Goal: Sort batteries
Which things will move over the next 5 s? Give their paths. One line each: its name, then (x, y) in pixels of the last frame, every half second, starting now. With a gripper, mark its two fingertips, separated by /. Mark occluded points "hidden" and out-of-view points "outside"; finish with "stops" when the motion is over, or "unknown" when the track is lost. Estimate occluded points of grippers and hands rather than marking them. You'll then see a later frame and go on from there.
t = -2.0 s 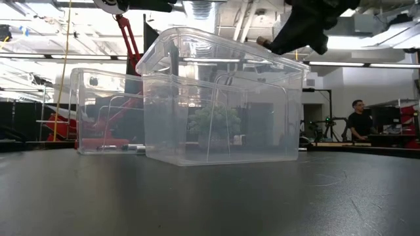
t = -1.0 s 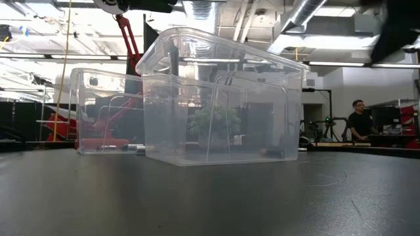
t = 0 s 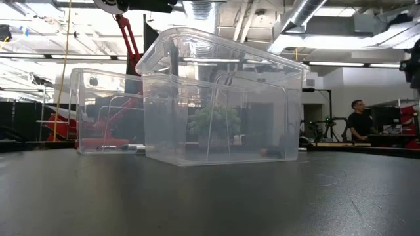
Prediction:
black and copper battery: hidden hidden hidden hidden hidden (270, 19) (272, 98) (258, 152) (232, 153) (205, 155) (199, 155)
robot's right gripper: outside outside outside outside outside outside/(324, 2) (263, 46)/(265, 48) (311, 56)/(314, 59) (406, 82)/(419, 83) outside outside

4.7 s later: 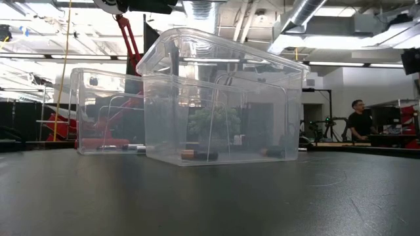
black and copper battery: hidden hidden hidden hidden hidden hidden hidden (362, 61) (282, 45) (264, 119) (262, 153)
robot's right gripper: outside outside outside outside outside outside outside (361, 68)/(361, 68) (265, 46)/(265, 46) (260, 43)/(261, 51) (341, 76)/(342, 81)

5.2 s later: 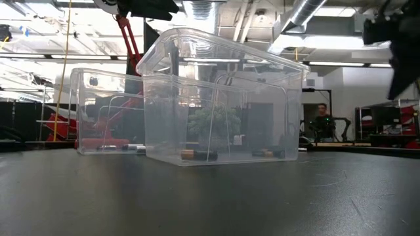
black and copper battery: hidden hidden hidden hidden hidden hidden (410, 147) (385, 110) hidden (266, 152) (252, 154)
robot's right gripper: (382, 99)/(382, 102) (418, 138)/(413, 139) outside outside/(419, 167) outside/(419, 171) outside/(419, 170) (409, 160)/(407, 159) (384, 82)/(370, 95) outside/(280, 14) (270, 28)/(266, 45) (354, 51)/(352, 62)

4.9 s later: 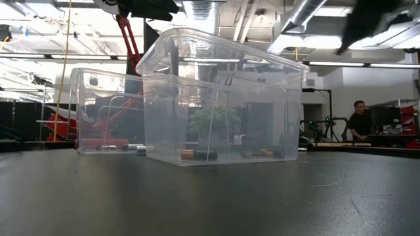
robot's right gripper: (334, 46)/(330, 57) outside outside (418, 152)/outside (416, 153)/outside (415, 154)/outside (417, 168)/outside outside outside outside outside

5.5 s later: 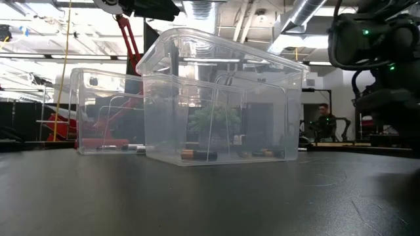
robot's left gripper: (174, 18)/(179, 13) (174, 18)/(179, 12) (174, 18)/(179, 14) (174, 20)/(179, 15) (177, 33)/(183, 30) (178, 30)/(185, 26) (180, 26)/(187, 21) stops
robot's right gripper: (417, 160)/outside (413, 160)/outside (391, 155)/outside (381, 104)/(388, 102) (370, 46)/(370, 46) outside outside outside outside/(414, 144) outside outside

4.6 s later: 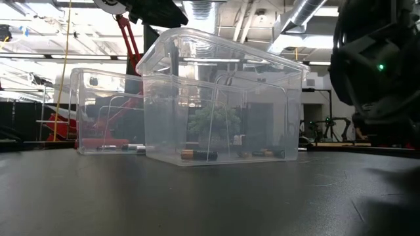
black and copper battery: (199, 155) (199, 155) (199, 155) (199, 155) (199, 155) (197, 156) (190, 157) stops
black and copper battery: hidden hidden hidden hidden (289, 38) (243, 111) (173, 153) stops
robot's right gripper: outside outside outside/(419, 163) (396, 101)/(396, 101) (280, 30)/(280, 30) (273, 54)/(265, 59) (361, 51)/(349, 59) outside outside outside outside

